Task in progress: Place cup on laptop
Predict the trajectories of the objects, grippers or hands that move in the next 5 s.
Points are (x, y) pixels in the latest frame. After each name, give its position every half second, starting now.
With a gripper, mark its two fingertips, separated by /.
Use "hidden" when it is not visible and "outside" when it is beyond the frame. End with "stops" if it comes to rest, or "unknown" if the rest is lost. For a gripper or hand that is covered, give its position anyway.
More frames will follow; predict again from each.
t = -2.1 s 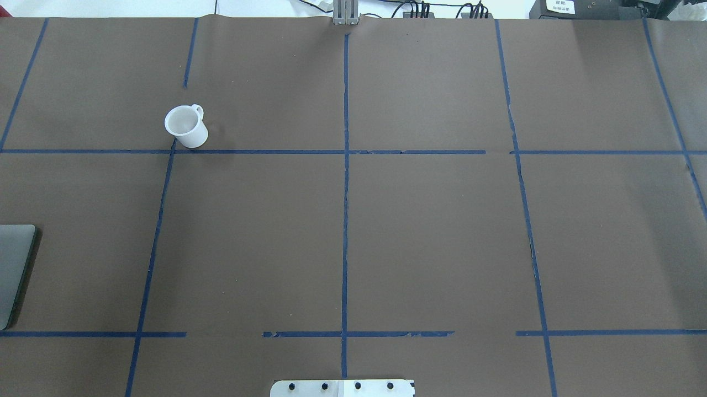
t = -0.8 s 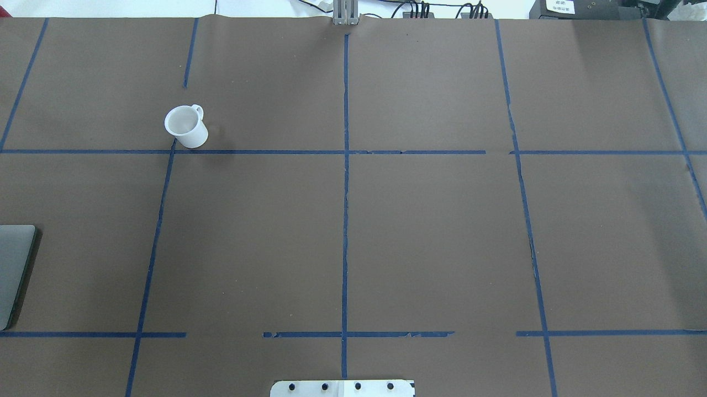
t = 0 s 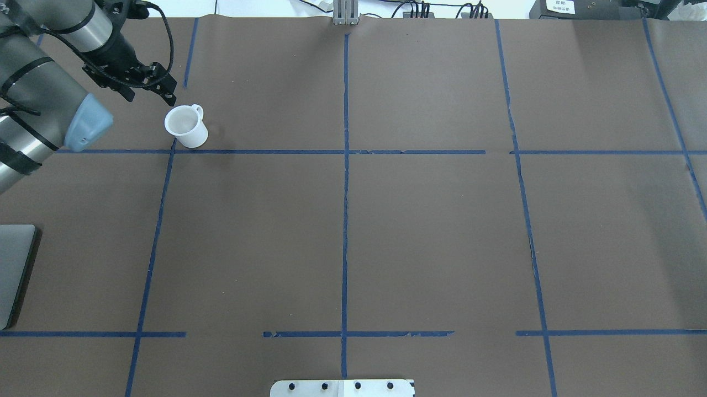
white cup with handle: (187, 126) (187, 126) (187, 126) (187, 124) (138, 136) hidden hidden hidden hidden hidden hidden
black robot gripper: (130, 100)/(172, 105) (167, 95)/(206, 101) (182, 106)/(212, 111) (195, 107)/(204, 110) (148, 117)/(154, 120) outside outside outside outside outside outside

